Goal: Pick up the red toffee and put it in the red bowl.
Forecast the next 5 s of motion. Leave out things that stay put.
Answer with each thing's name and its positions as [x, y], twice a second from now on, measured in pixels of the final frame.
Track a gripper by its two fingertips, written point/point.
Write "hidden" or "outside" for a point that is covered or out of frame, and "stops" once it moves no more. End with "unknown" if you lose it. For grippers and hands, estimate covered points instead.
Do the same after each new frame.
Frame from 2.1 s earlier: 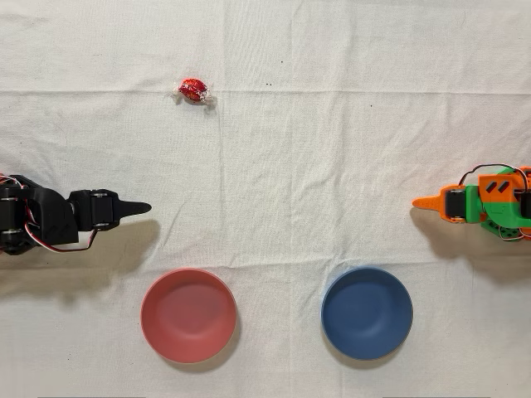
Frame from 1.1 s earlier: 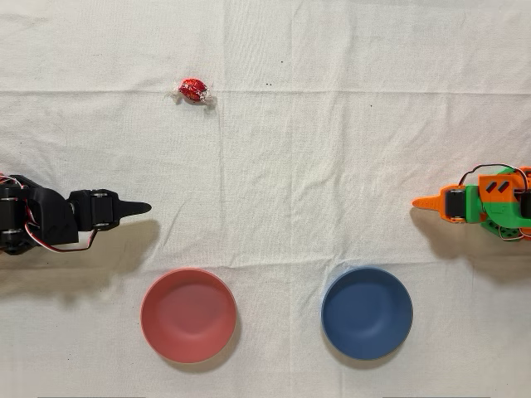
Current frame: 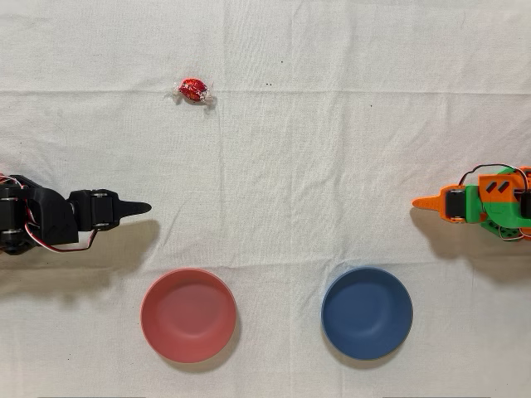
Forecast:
gripper: [149, 207]/[149, 207] [149, 207]/[149, 207] [149, 207]/[149, 207] [141, 211]/[141, 211] [131, 211]/[131, 211] [138, 177]/[138, 177] [147, 138]/[147, 138] [161, 106]/[161, 106] [158, 90]/[158, 90] [176, 81]/[176, 81] [185, 78]/[188, 73]

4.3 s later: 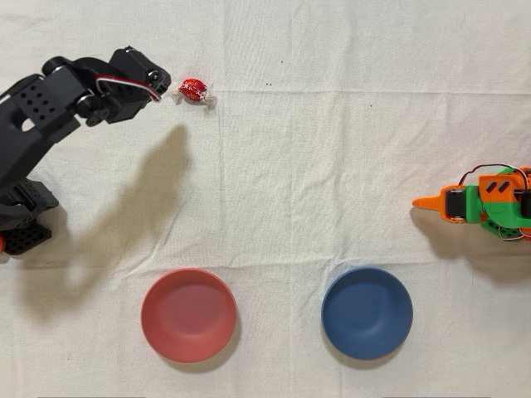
red wrapped toffee: [193, 90] [193, 90] [193, 90] [193, 90] [193, 90] [193, 90] [193, 91] [193, 92] [193, 93] [188, 101] [190, 123]
gripper: [168, 83]/[168, 82] [183, 74]/[183, 74] [180, 89]/[193, 72] [181, 97]/[198, 73] [185, 93]/[202, 68] [185, 91]/[201, 67] [190, 85]/[204, 62] [191, 86]/[197, 75] [189, 90]/[192, 84] [189, 95]/[192, 90] [189, 114]/[193, 109]

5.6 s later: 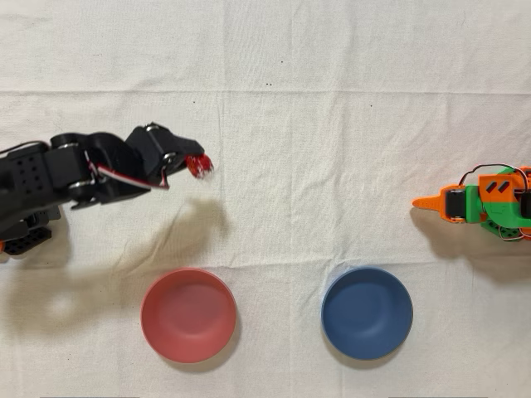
red wrapped toffee: [198, 164] [195, 230] [186, 291] [183, 326] [186, 330] [190, 331] [209, 310] stops
gripper: [198, 155]/[202, 151] [200, 214]/[206, 211] [188, 278]/[193, 277] [188, 317]/[193, 316] [192, 315]/[197, 315] [192, 328]/[198, 328] [190, 335]/[222, 337] [182, 329]/[193, 329] [169, 271]/[169, 271] [152, 225]/[152, 225] [147, 217]/[147, 217]

